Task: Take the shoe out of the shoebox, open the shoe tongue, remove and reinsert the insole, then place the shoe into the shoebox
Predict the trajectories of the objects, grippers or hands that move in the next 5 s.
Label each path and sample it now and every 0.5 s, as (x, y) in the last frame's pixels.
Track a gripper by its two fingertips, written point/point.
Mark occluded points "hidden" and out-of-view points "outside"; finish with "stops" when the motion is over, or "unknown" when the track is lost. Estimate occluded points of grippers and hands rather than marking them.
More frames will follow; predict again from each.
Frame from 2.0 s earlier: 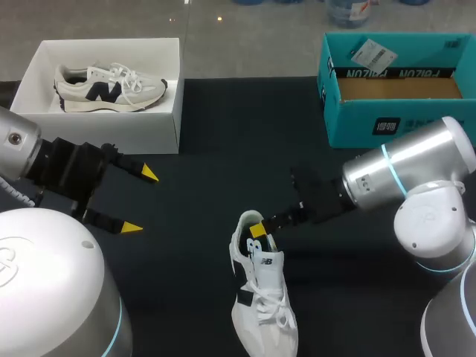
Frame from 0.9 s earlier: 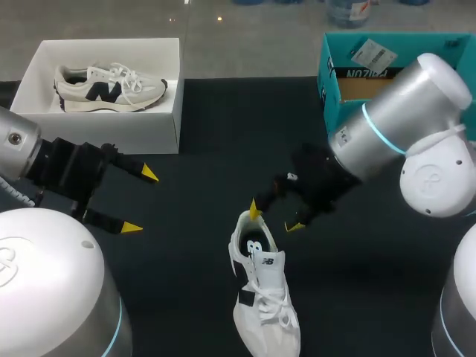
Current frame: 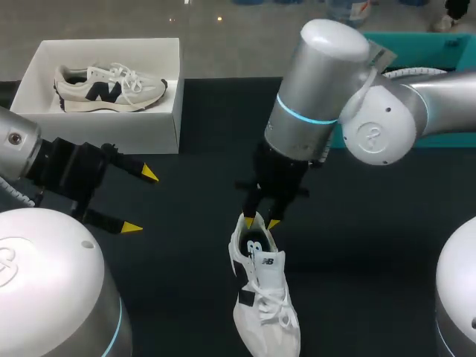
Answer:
robot's right gripper: (248, 226)/(265, 227) (254, 242)/(255, 242) (250, 263)/(250, 263) (254, 255)/(254, 255) (251, 270)/(251, 270) (261, 258)/(261, 258) (261, 264)/(261, 264) (248, 267)/(268, 266) (235, 267)/(276, 264) (231, 256)/(273, 252) (237, 249)/(282, 244)

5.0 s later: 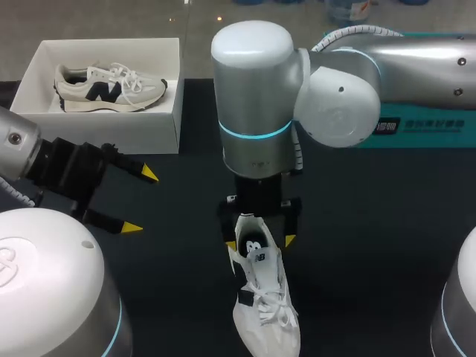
robot's right gripper: (237, 249)/(282, 244) (242, 280)/(277, 278) (261, 272)/(261, 272) (260, 257)/(260, 257) (261, 235)/(272, 228) (250, 242)/(284, 218) (264, 243)/(281, 209) (283, 247)/(282, 210) (276, 239)/(273, 201) (259, 230)/(255, 194) (254, 235)/(251, 201)

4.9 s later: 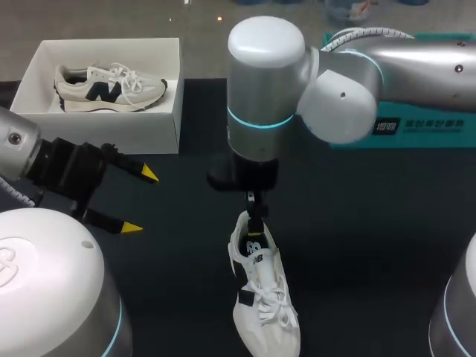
white sneaker with black logo: (266, 287) (266, 287) (266, 287) (266, 287) (285, 290) (295, 262) (319, 232) (342, 202) (366, 179) (448, 134) (461, 104)
robot's right gripper: (254, 234)/(250, 200) (253, 238)/(250, 205) (251, 236)/(249, 204) (252, 234)/(251, 215) (250, 229)/(250, 226) (267, 195)/(267, 191) (302, 134)/(302, 130) (307, 123)/(306, 119) (332, 103)/(331, 99) (418, 73)/(417, 70) (441, 51)/(440, 48)

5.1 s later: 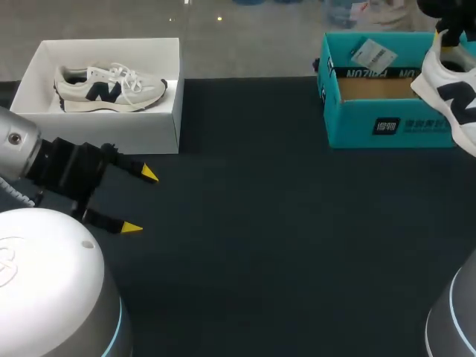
white sneaker with black logo: (463, 100) (462, 96) (461, 84) (460, 73) (456, 68) (442, 71) (417, 71) (408, 63) (411, 57) (414, 50) (413, 48)
robot's right gripper: (440, 51)/(439, 47) (436, 47)/(435, 44) (435, 32)/(434, 29) (435, 25)/(434, 23) (434, 23)/(433, 21) (439, 20)/(440, 17) (444, 25)/(447, 23) (444, 23)/(447, 21) (461, 29)/(465, 28) outside outside

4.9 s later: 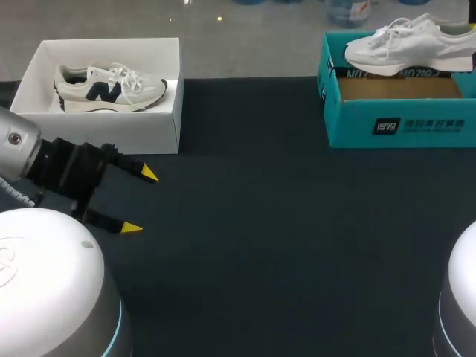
white sneaker with black logo: (412, 48) (416, 53) (416, 66) (419, 80) (414, 91) (409, 103) (408, 109) stops
robot's left gripper: (154, 184)/(140, 227) (154, 184)/(140, 227) (154, 184)/(140, 227) (154, 184)/(140, 227) (154, 184)/(140, 227) (154, 184)/(140, 227) (154, 184)/(140, 227) (154, 184)/(140, 227) (145, 162)/(126, 204) (116, 123)/(89, 156) (119, 123)/(83, 142)
robot's right gripper: outside outside outside outside (471, 88)/(475, 88) (464, 103)/(467, 103) (456, 88)/outside (448, 66)/outside (439, 72)/outside (442, 62)/outside (443, 62)/outside

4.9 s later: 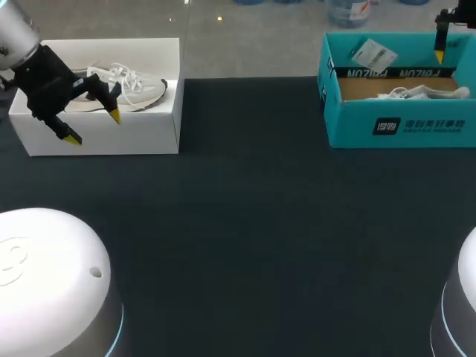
white sneaker with black logo: (109, 89) (109, 89) (109, 89) (109, 89) (109, 89) (109, 89) (109, 89) (109, 89) (109, 89) (110, 87) (93, 48)
robot's left gripper: (118, 122)/(84, 142) (118, 120)/(82, 137) (90, 105)/(52, 107) (84, 82)/(49, 84) (78, 68)/(44, 69) (81, 62)/(47, 62) (73, 69)/(40, 70) (78, 76)/(45, 76) (74, 79)/(51, 80) (63, 79)/(57, 79) (52, 57)/(48, 58)

